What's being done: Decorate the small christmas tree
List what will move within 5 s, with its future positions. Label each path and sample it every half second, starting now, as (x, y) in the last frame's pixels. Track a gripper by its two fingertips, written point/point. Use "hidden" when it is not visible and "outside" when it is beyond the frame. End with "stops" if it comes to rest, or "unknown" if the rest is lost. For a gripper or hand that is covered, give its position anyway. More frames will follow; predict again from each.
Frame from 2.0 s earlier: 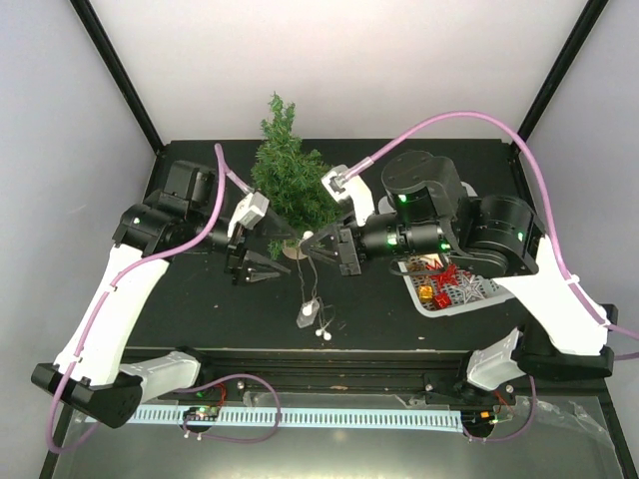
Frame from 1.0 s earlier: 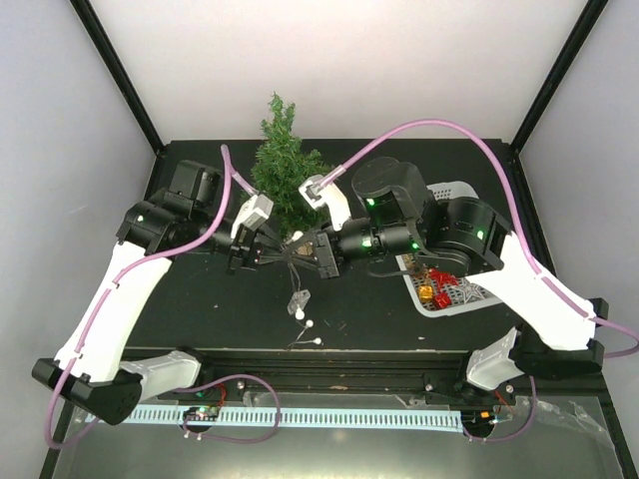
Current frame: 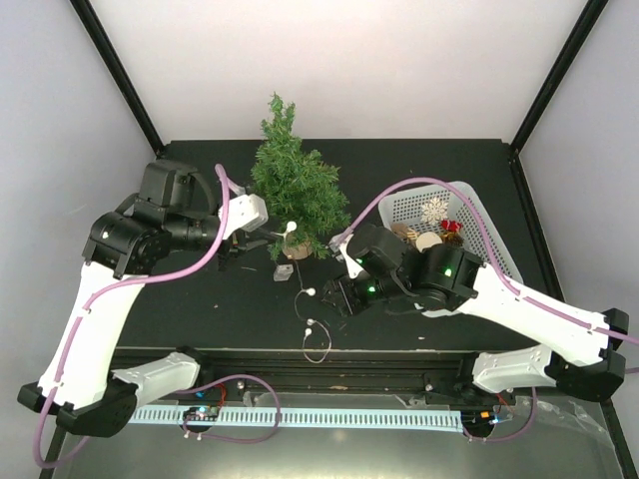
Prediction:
white bulb string lights with battery box: (301, 288) (270, 296) (240, 304) (225, 307) (236, 303) (244, 300) (243, 299) (243, 298) (245, 295) (247, 292) (273, 265)
robot's left gripper: (275, 238)/(275, 238) (235, 245)/(235, 246) (184, 247)/(184, 247) (184, 237)/(184, 237) (217, 229)/(217, 229) (224, 230)/(224, 231) (230, 231)/(230, 231) (230, 231)/(230, 232) (229, 228)/(229, 228) (229, 219)/(229, 220) (225, 222)/(225, 222)
robot's right gripper: (320, 299)/(336, 291) (341, 286)/(359, 275) (315, 297)/(332, 285) (314, 303)/(330, 289) (291, 341)/(309, 320) (269, 336)/(292, 314) (263, 327)/(288, 306) (251, 328)/(275, 307) (280, 335)/(301, 316) (265, 357)/(282, 337) (272, 337)/(272, 337)

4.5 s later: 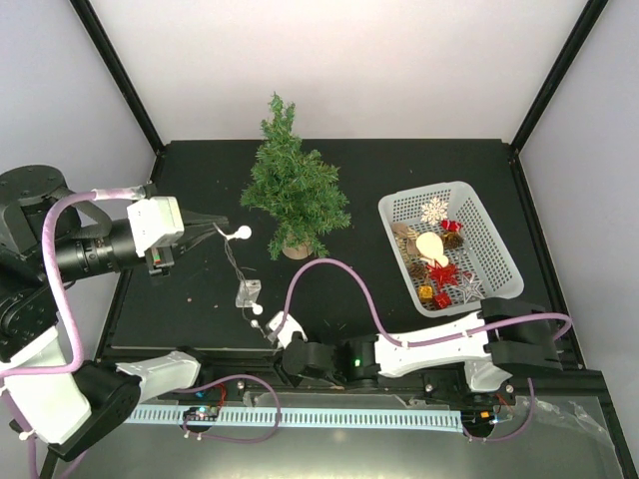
white bulb string lights with battery box: (248, 292) (275, 263) (303, 234) (325, 186) (324, 112) (298, 82) (292, 83) (296, 102) (310, 122) (323, 138) (336, 154)
robot's left gripper: (228, 219)/(228, 219) (224, 221)/(224, 222) (225, 188)/(225, 188) (229, 160)/(229, 160) (213, 130)/(213, 130) (198, 97)/(198, 97) (190, 95)/(190, 95) (211, 121)/(211, 121) (234, 136)/(234, 136) (260, 155)/(260, 156) (265, 159)/(265, 159)
robot's right gripper: (264, 357)/(282, 338) (273, 337)/(273, 337) (371, 268)/(371, 268) (405, 133)/(405, 133) (435, 35)/(435, 35) (413, 1)/(413, 1) (399, 25)/(399, 25) (398, 63)/(398, 63) (411, 103)/(411, 103) (446, 104)/(446, 104) (447, 133)/(447, 133)

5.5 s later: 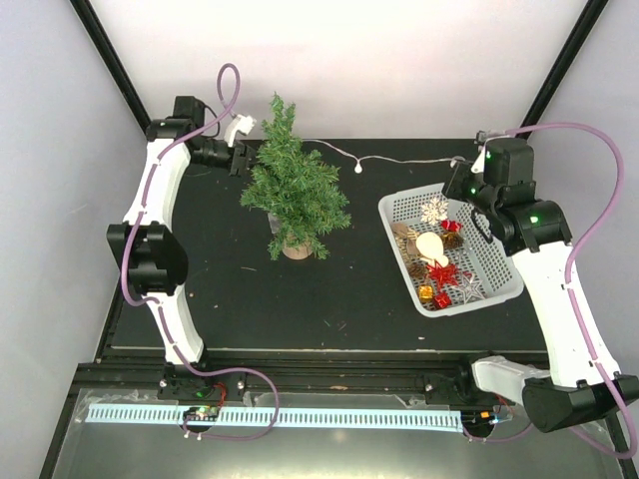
white bulb string lights with battery box: (344, 164) (344, 169) (338, 176) (325, 184) (312, 191) (302, 197) (301, 197) (298, 197) (289, 193) (282, 186) (282, 177)
robot's left gripper: (267, 162)/(272, 166) (254, 157)/(271, 171) (222, 132)/(250, 152) (220, 132)/(247, 166) (284, 220)/(285, 249) (299, 237)/(297, 268) (306, 242)/(305, 248) (292, 252)/(292, 252) (254, 222)/(254, 222) (230, 177)/(230, 177) (221, 134)/(221, 134)
robot's right gripper: (454, 170)/(454, 170) (454, 188)/(454, 188) (431, 214)/(431, 214) (365, 231)/(365, 231) (309, 233)/(309, 233) (295, 216)/(295, 216) (291, 216)/(291, 216) (283, 220)/(298, 214) (313, 197)/(345, 185) (341, 192)/(379, 181) (344, 199)/(381, 188)

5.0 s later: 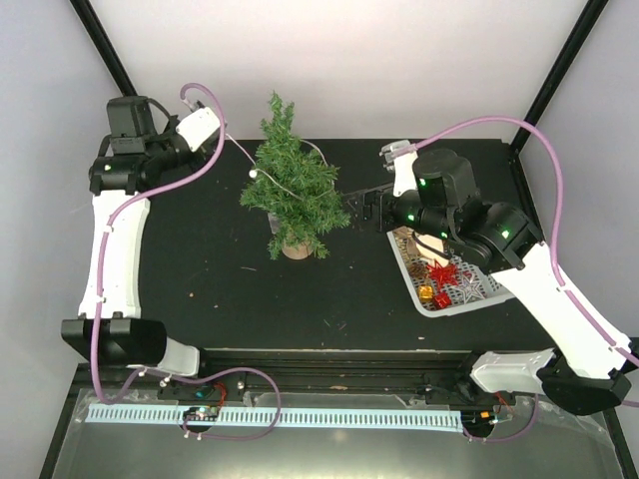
white bulb string lights with battery box: (282, 177) (286, 177) (290, 178) (294, 180) (294, 180) (292, 180) (291, 180) (293, 183) stops
robot's left gripper: (221, 136)/(221, 136) (235, 124)/(235, 124) (253, 113)/(255, 116) (272, 114)/(281, 130) (259, 101)/(281, 133) (235, 97)/(261, 128) (233, 80)/(260, 113) (265, 98)/(281, 131) (271, 108)/(282, 140) (271, 106)/(281, 137) (250, 103)/(260, 134)
robot's right gripper: (344, 198)/(381, 188) (348, 205)/(385, 195) (348, 206)/(386, 197) (346, 207)/(383, 199) (345, 207)/(382, 198) (346, 206)/(384, 198) (355, 212)/(392, 205) (358, 213)/(395, 208) (368, 157)/(395, 160) (359, 144)/(383, 148) (362, 160)/(387, 164)

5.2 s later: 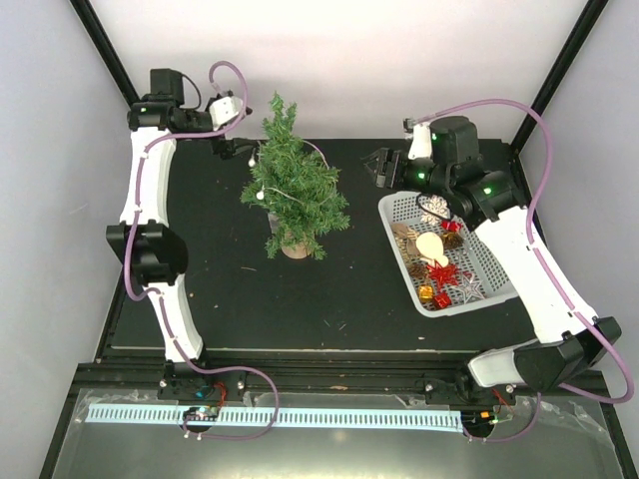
robot's left gripper: (253, 113)/(260, 145) (259, 126)/(261, 158) (246, 124)/(248, 158) (251, 142)/(251, 175) (235, 145)/(244, 176) (201, 155)/(226, 174) (196, 188)/(224, 203) (210, 215)/(234, 228) (211, 214)/(235, 224) (212, 217)/(235, 226) (214, 219)/(236, 227)
robot's right gripper: (362, 163)/(387, 167) (360, 169)/(384, 174) (360, 169)/(383, 174) (359, 174)/(382, 179) (366, 180)/(390, 183) (391, 210)/(418, 215) (408, 234)/(430, 237) (413, 256)/(435, 260) (416, 264)/(432, 269) (407, 265)/(423, 269) (415, 270)/(423, 273)

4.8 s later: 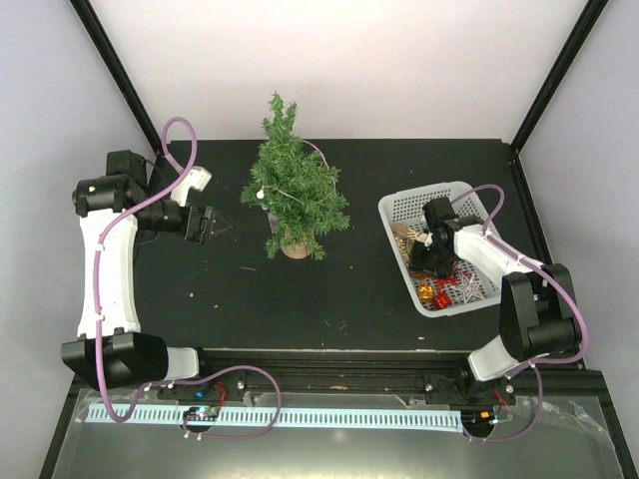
brown pine cone ornament: (417, 271) (416, 268) (414, 249) (414, 204) (366, 162) (338, 174) (329, 181) (323, 186) (324, 191) (328, 192) (332, 192)
robot's right gripper: (410, 269)/(425, 274) (418, 269)/(418, 269) (427, 243)/(427, 243) (421, 202)/(421, 202) (365, 162)/(365, 162) (346, 173)/(346, 173) (336, 183)/(336, 183) (329, 185)/(329, 185) (333, 193)/(333, 193) (337, 192)/(337, 192) (340, 191)/(340, 191)

